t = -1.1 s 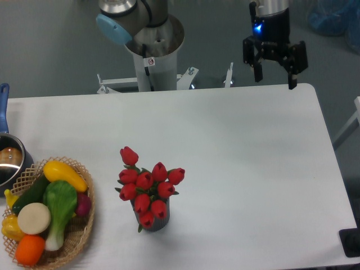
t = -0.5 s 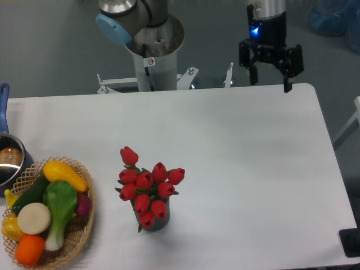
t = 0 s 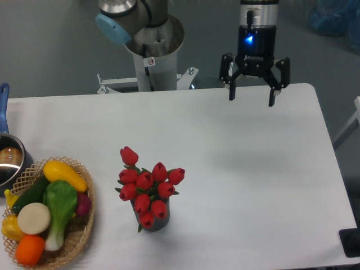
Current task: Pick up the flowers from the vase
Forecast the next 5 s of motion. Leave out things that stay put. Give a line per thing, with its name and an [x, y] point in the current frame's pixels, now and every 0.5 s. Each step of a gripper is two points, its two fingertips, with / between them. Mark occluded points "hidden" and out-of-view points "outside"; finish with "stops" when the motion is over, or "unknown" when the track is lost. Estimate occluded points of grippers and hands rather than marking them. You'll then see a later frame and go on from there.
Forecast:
gripper: [270, 104]/[235, 98] [258, 119]/[220, 111] [233, 148]/[198, 134] [200, 156]/[169, 136] [188, 165]/[159, 142] [187, 181]/[160, 157] [179, 192]/[153, 167] [166, 193]/[142, 167] [161, 194]/[137, 168] [161, 198]/[138, 171] [163, 202]/[140, 175]

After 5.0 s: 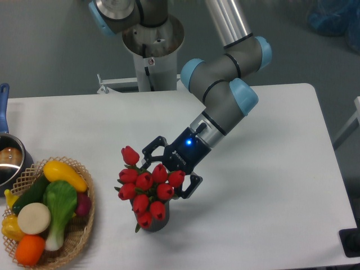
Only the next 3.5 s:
red tulip bouquet: [148, 189] [146, 190] [143, 192] [143, 185] [145, 170] [147, 156] [162, 137] [179, 118]
gripper: [163, 202]/[140, 175] [161, 201]/[138, 174] [153, 197]/[139, 180] [151, 193]/[142, 182] [151, 178]/[142, 168] [155, 165]/[145, 154] [169, 150]/[157, 139] [184, 130]/[171, 118]

